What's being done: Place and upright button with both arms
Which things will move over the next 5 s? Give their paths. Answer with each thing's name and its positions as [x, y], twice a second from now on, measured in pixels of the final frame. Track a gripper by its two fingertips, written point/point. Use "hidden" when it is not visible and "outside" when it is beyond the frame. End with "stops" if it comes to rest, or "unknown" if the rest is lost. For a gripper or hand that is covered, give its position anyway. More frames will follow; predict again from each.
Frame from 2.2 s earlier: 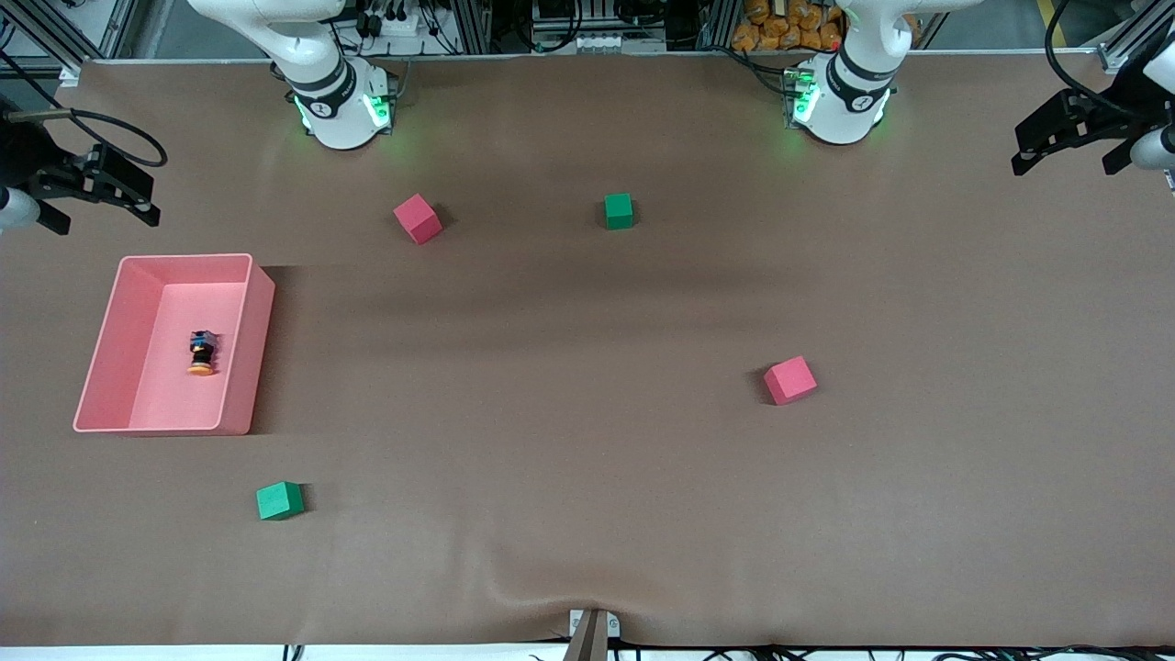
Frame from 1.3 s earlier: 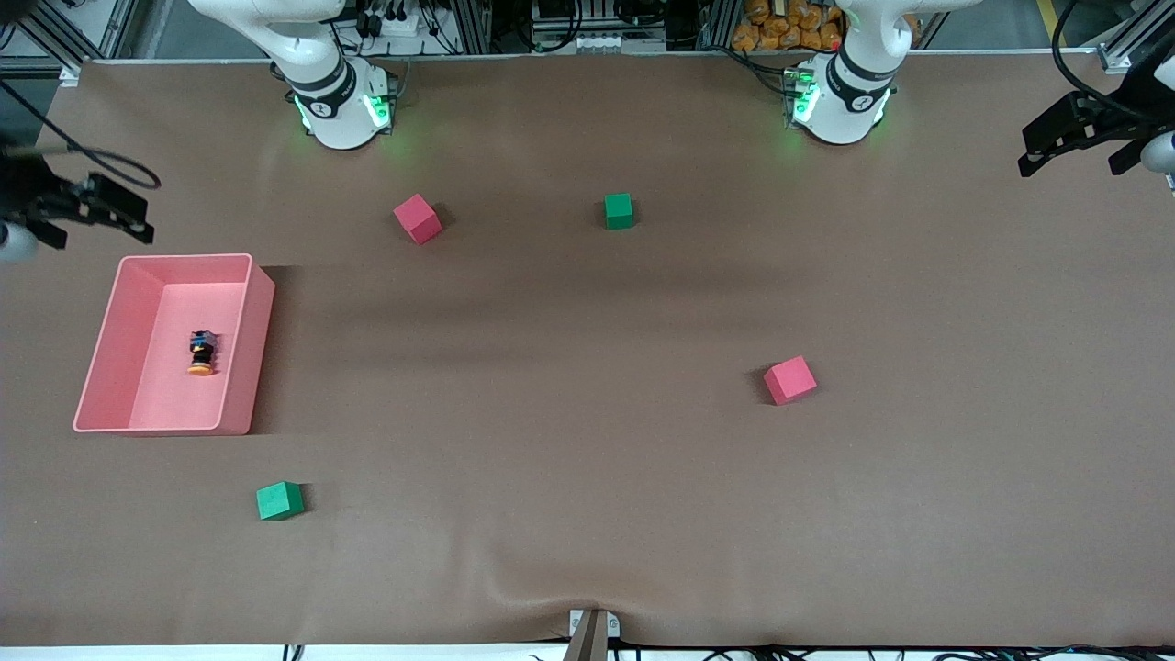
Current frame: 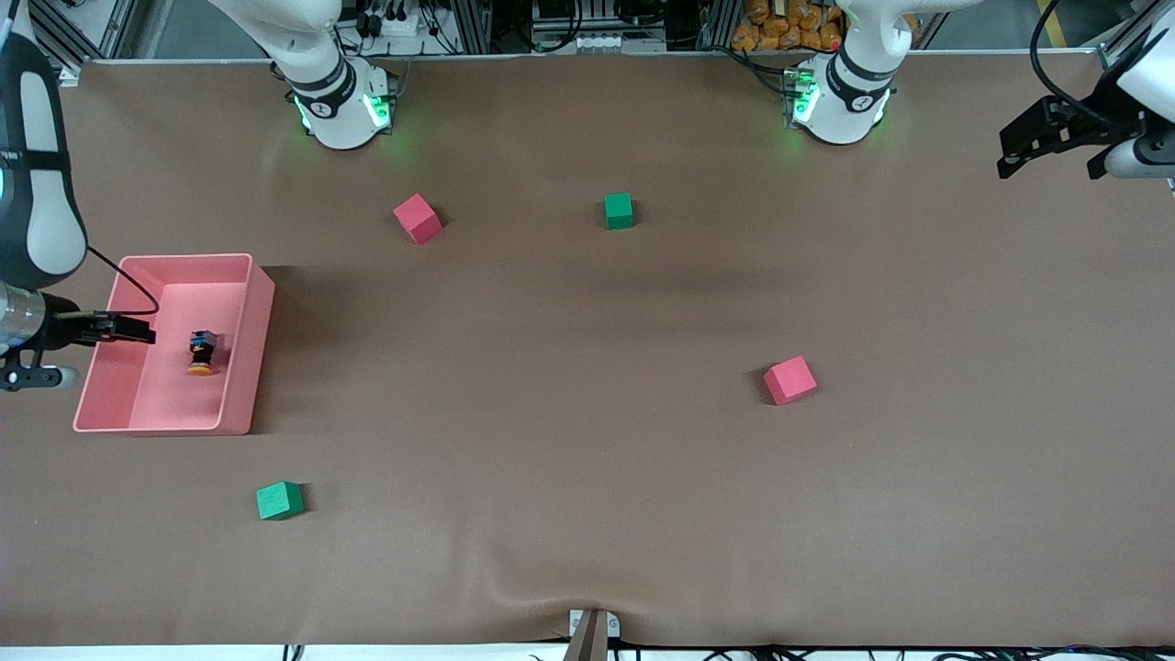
black push button with orange cap: [202, 353] [202, 353] [202, 353] [201, 353] [197, 353] [179, 356] [155, 359] [322, 368] [528, 375] [616, 363] [621, 352]
robot's left gripper: [1004, 173]/[1089, 171] [1001, 173]/[1085, 172] [1002, 173]/[1086, 172] [1002, 173]/[1086, 172] [1004, 176]/[1087, 175] [1004, 176]/[1088, 175] [1000, 176]/[1084, 176] [995, 182]/[1078, 182] [992, 187]/[1074, 187] stops
robot's right gripper: [96, 340]/[150, 337] [132, 355]/[181, 352] [162, 356]/[207, 353] [175, 356]/[217, 353] [193, 358]/[210, 357] [176, 361]/[191, 359] [154, 365]/[171, 363] [309, 378]/[327, 378] [527, 385]/[545, 384] [608, 371]/[624, 368] [616, 357]/[632, 353]

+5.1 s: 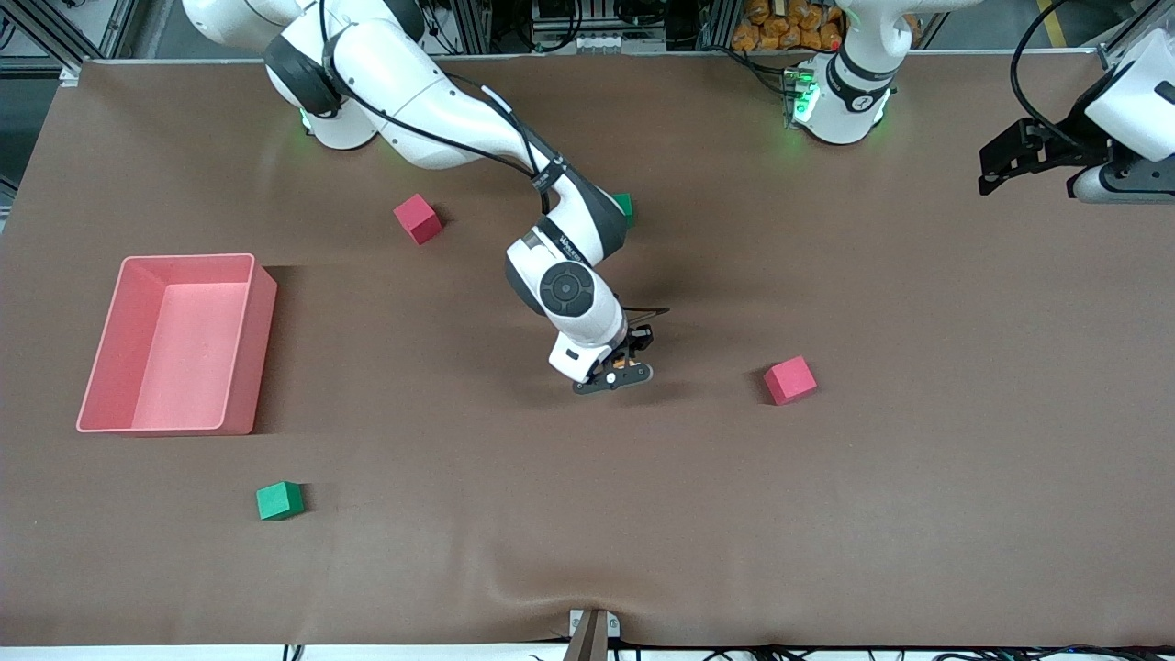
robot's left gripper: [985, 189]/[1067, 190] [979, 202]/[1060, 204] [980, 206]/[1062, 208] [900, 231]/[975, 236] [712, 248]/[775, 245] [640, 295]/[693, 290] [604, 315]/[653, 312] [591, 325]/[639, 322] [595, 332]/[640, 328] [602, 339]/[641, 335] [603, 342]/[637, 339]
robot's right gripper: [616, 356]/[632, 352] [608, 357]/[633, 351] [592, 366]/[641, 356] [452, 395]/[508, 400] [237, 360]/[298, 378] [108, 307]/[173, 328] [99, 253]/[166, 267] [95, 239]/[165, 249] [74, 239]/[152, 244] stops

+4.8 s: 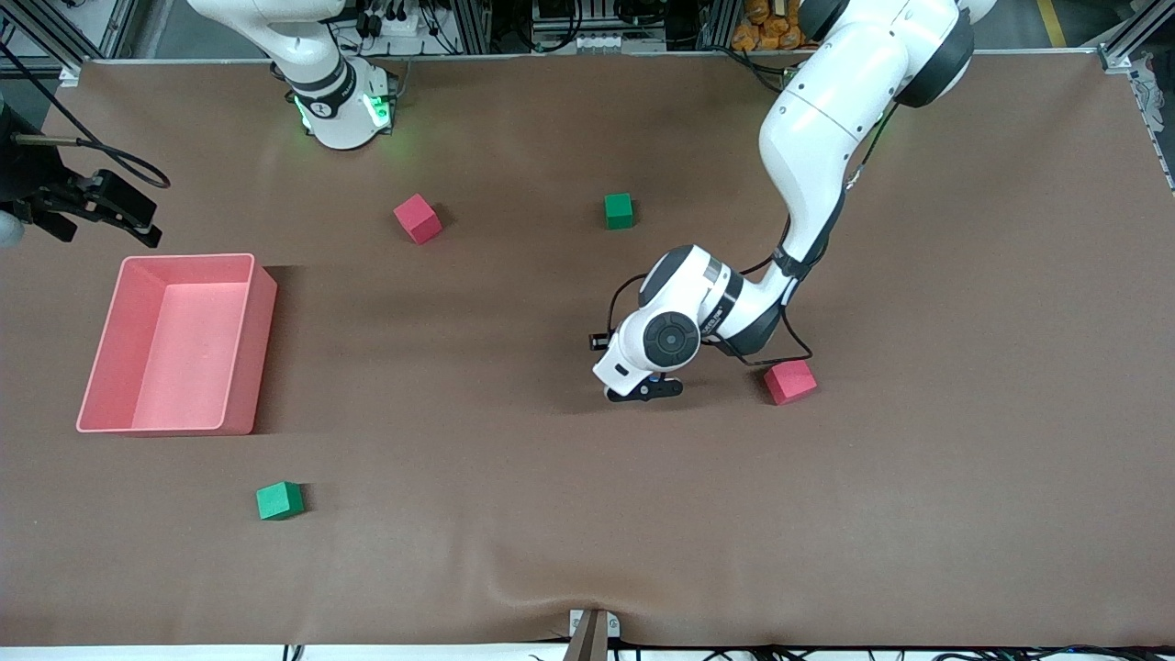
robot's left gripper: [601, 341]/[639, 338] [605, 342]/[635, 339] [610, 342]/[626, 340] [584, 335]/[601, 331] [564, 338]/[581, 332] [562, 351]/[578, 344] [547, 356]/[564, 350] [542, 359]/[559, 354] [558, 371]/[575, 368] [564, 374]/[580, 371] [555, 368]/[578, 364]

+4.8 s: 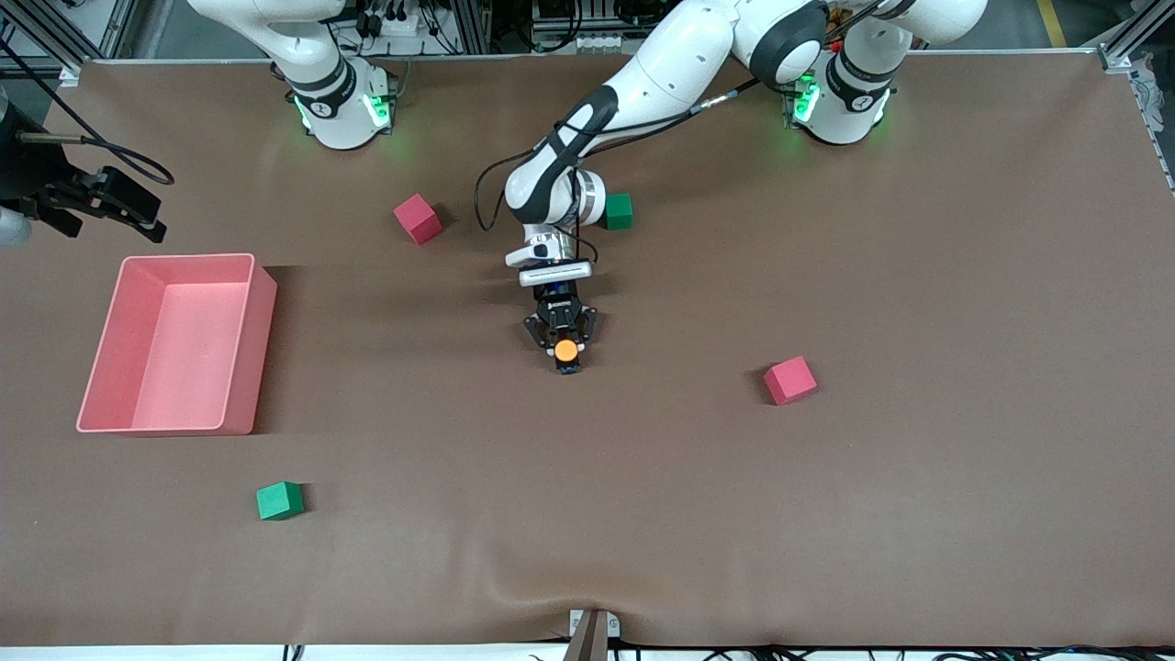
robot's left gripper: [560, 370]/[577, 367] [537, 346]/[580, 336] [528, 303]/[570, 285] [521, 280]/[571, 261] [609, 304]/[671, 288] [733, 268]/[804, 258] [847, 253]/[920, 249] [924, 234]/[999, 232] [994, 208]/[1076, 209] [997, 202]/[1079, 202] [1011, 190]/[1093, 189]

